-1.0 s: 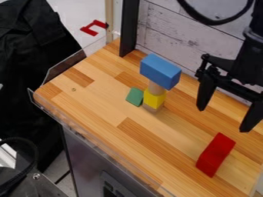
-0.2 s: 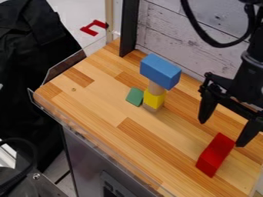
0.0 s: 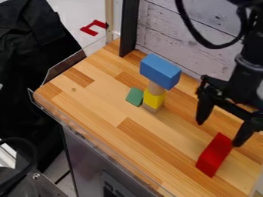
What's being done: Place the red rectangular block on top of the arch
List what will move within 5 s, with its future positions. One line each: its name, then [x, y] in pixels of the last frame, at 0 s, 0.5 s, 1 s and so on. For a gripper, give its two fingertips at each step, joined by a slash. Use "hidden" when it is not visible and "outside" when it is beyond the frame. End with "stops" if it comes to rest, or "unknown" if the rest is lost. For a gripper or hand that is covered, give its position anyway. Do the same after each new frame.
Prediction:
red arch block: [215, 155] [215, 155] [215, 155] [216, 155] [216, 156] [223, 125] [233, 72] [189, 41] [163, 35] [156, 43] [158, 47]
black robot gripper: [199, 124]/[235, 146] [192, 131]/[227, 151] [195, 136]/[232, 156] [199, 143]/[231, 160] [202, 149]/[229, 164] [210, 125]/[236, 131] [222, 79]/[249, 73] [185, 47]/[205, 34] [161, 41]/[177, 28] [155, 49]/[171, 36] [158, 54]/[173, 40]

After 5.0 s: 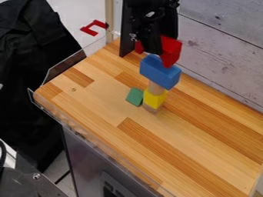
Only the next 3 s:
red arch block: [158, 47] [160, 50] [161, 54] [161, 56] stops
black robot gripper: [158, 54]/[173, 40] [160, 57]/[174, 43] [161, 60]/[174, 46] [159, 63]/[175, 48] [157, 65]/[175, 45] outside outside

